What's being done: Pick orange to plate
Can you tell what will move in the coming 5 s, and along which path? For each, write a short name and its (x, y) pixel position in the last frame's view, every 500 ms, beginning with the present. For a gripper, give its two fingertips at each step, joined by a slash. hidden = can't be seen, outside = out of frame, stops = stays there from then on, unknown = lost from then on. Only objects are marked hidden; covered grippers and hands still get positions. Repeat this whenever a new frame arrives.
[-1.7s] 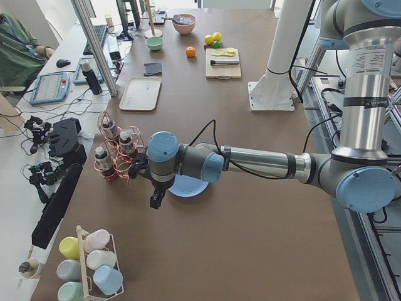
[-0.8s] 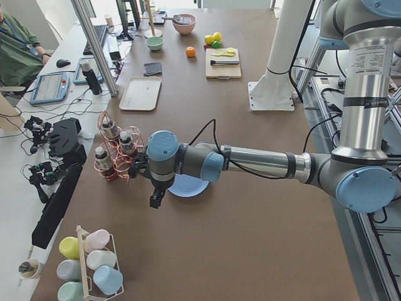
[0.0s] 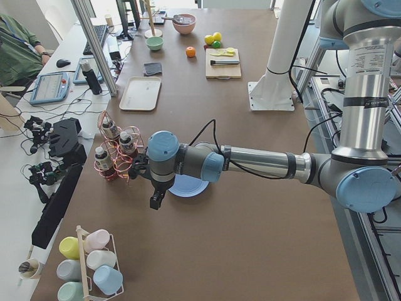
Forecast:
blue plate: (188, 181) (188, 181) (188, 181) (188, 181) (188, 181) (188, 181) (188, 181) (188, 181) (188, 178) (188, 174) (189, 172)
robot's left gripper: (158, 206)/(168, 185) (159, 206)/(168, 186) (157, 204)/(167, 183) (156, 203)/(166, 183) (154, 204)/(165, 184) (155, 205)/(166, 185) (158, 208)/(169, 187) (161, 206)/(169, 186) (167, 207)/(172, 188) (175, 203)/(180, 186) (179, 201)/(183, 188)

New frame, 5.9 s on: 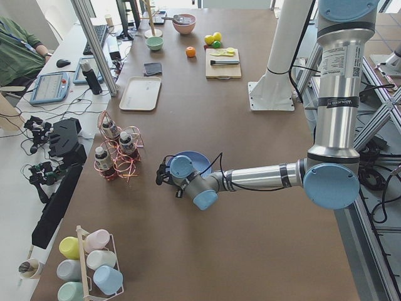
blue plate: (189, 167) (184, 139) (182, 116) (190, 105) (198, 93) (204, 85) (200, 88) (197, 90) stops
orange: (190, 52) (190, 52) (190, 52) (190, 52) (190, 52) (190, 52) (190, 52) (190, 52) (190, 52) (188, 52) (191, 62)
robot's left gripper: (181, 189)/(182, 187) (172, 161)/(172, 160) (180, 133)/(180, 132) (191, 111)/(191, 110) (204, 98)/(204, 97) (207, 98)/(207, 97) (200, 103)/(200, 102) (198, 108)/(196, 102) (197, 110)/(193, 97) (190, 111)/(187, 98) (172, 130)/(175, 116)
robot's right gripper: (193, 5)/(191, 1) (186, 5)/(185, 1) (182, 19)/(181, 15) (182, 39)/(181, 34) (184, 47)/(183, 41) (185, 50)/(185, 43) (186, 51)/(186, 45) (188, 54)/(187, 47) (189, 57)/(188, 50) (187, 55)/(186, 50) (186, 65)/(185, 60)

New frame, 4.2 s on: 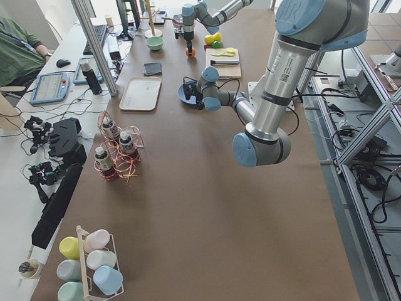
orange: (190, 52) (188, 54) (193, 68) (197, 81) (199, 90) stops
robot's left gripper: (196, 109)/(192, 96) (183, 119)/(182, 106) (167, 138)/(171, 123) (164, 158)/(168, 142) (164, 165)/(167, 148) (164, 169)/(167, 151) (167, 171)/(170, 153) (167, 183)/(171, 165) (167, 209)/(173, 189) (174, 218)/(181, 196) (175, 221)/(180, 199)
robot's right gripper: (189, 56)/(188, 51) (185, 57)/(184, 52) (189, 72)/(188, 67) (196, 88)/(195, 81) (196, 95)/(195, 89) (193, 93)/(193, 85) (183, 72)/(184, 67) (180, 44)/(182, 40) (184, 27)/(184, 23) (189, 15)/(187, 10) (190, 6)/(189, 1)

